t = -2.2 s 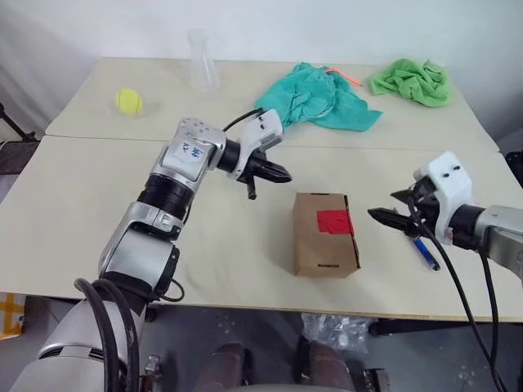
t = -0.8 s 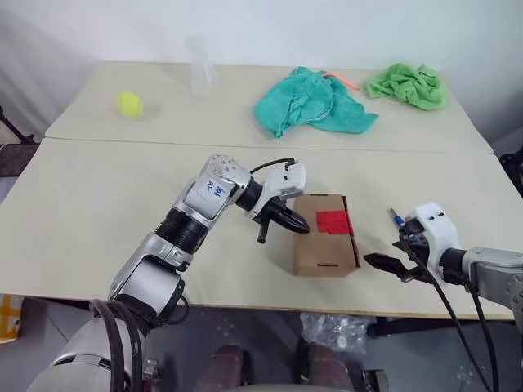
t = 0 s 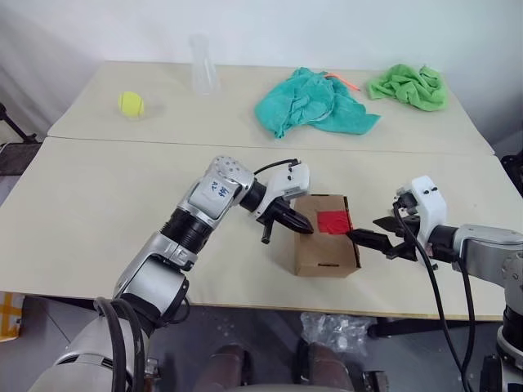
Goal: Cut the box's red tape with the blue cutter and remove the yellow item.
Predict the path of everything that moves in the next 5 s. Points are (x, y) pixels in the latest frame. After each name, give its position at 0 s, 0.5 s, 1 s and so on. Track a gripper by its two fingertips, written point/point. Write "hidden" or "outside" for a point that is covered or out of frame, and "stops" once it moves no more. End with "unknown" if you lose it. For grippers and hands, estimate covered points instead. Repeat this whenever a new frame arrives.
cardboard box with red tape: (325, 235) (329, 237) (333, 239) (331, 239) (327, 237) (326, 236) (327, 237) (333, 234) (344, 218) (347, 208) (345, 208)
left gripper: (312, 233)/(314, 230) (313, 233)/(314, 230) (313, 233)/(315, 230) (310, 232)/(311, 230) (304, 231)/(306, 229) (300, 231)/(302, 229) (300, 232)/(301, 229) (303, 230)/(304, 228) (304, 229)/(306, 227) (317, 226)/(319, 223) (337, 220)/(340, 217)
right gripper: (346, 234)/(372, 221) (357, 253)/(384, 240) (369, 272)/(396, 258) (366, 264)/(384, 254) (354, 239)/(359, 238) (343, 239)/(347, 239) (340, 236)/(344, 236) (351, 230)/(354, 230) (363, 207)/(366, 206) (364, 193)/(367, 191) (360, 192)/(363, 190)

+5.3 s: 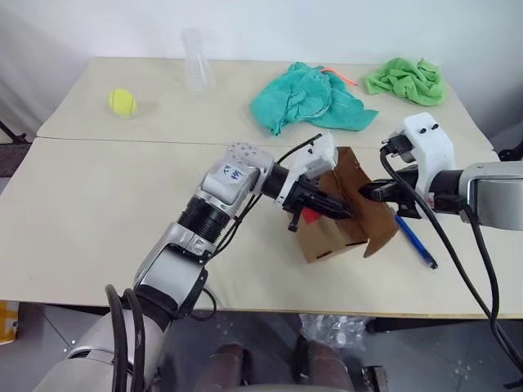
cardboard box with red tape: (343, 207) (355, 212) (346, 231) (345, 231) (348, 221) (352, 222) (356, 221) (360, 222) (354, 227) (331, 216) (324, 215)
yellow plush toy: hidden (335, 225) (312, 231) (312, 234) (315, 231) (315, 231) (318, 231) (320, 232) (323, 221) (337, 165) (243, 170)
left gripper: (350, 217)/(352, 214) (313, 213)/(315, 211) (289, 226)/(290, 223) (284, 234)/(286, 231) (283, 231)/(284, 229) (283, 223)/(285, 215) (309, 224)/(317, 192) (313, 252)/(325, 225) (325, 223)/(329, 210) (342, 163)/(337, 147) (251, 170)/(242, 154)
right gripper: (358, 191)/(361, 189) (387, 202)/(389, 200) (387, 231)/(390, 229) (370, 228)/(388, 219) (362, 208)/(400, 189) (389, 193)/(426, 171) (386, 226)/(419, 193) (383, 241)/(421, 211) (386, 240)/(424, 210) (397, 235)/(433, 202) (393, 219)/(419, 182)

